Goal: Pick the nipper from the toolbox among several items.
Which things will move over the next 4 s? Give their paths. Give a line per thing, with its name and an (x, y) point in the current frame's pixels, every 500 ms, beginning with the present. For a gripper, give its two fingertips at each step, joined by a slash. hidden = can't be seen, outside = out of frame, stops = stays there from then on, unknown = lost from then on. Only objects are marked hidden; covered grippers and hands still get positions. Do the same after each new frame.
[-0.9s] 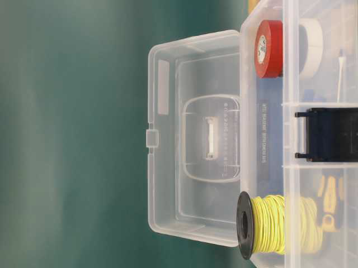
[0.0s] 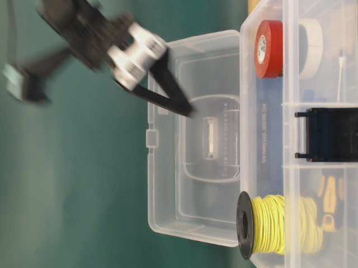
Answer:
blue-handled nipper: (315, 142) (315, 142) (315, 142) (279, 142) (189, 128) (287, 127) hidden hidden hidden
black robot gripper: (190, 114)/(193, 112) (287, 131)/(291, 130) (310, 137)/(314, 137) (274, 134)/(278, 133) (186, 120)/(191, 119) (271, 120)/(280, 116) outside outside (208, 73)/(229, 47)

